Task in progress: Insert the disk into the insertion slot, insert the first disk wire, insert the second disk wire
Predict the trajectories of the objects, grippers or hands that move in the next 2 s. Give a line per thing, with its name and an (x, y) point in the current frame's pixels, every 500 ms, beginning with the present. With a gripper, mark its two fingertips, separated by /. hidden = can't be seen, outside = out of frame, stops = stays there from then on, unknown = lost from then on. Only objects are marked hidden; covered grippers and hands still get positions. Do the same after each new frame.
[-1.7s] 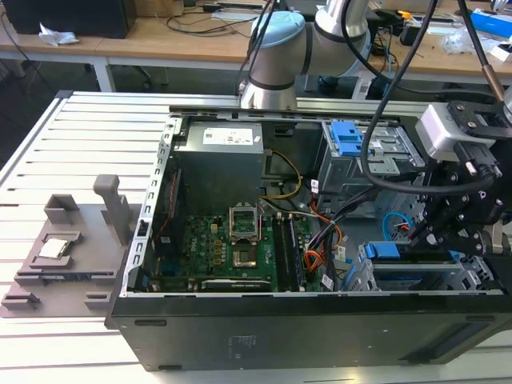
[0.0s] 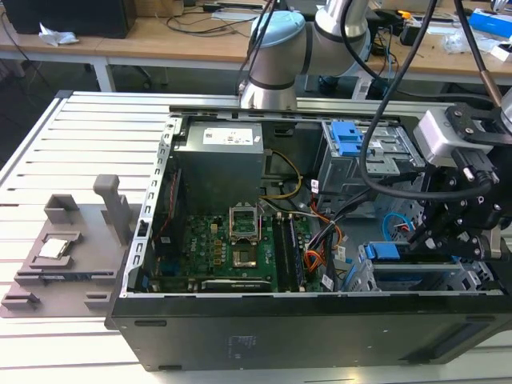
gripper: (416, 244)/(417, 248) (415, 242)/(418, 251) (422, 230)/(426, 240) (433, 216)/(433, 216) (433, 215)/(434, 215)

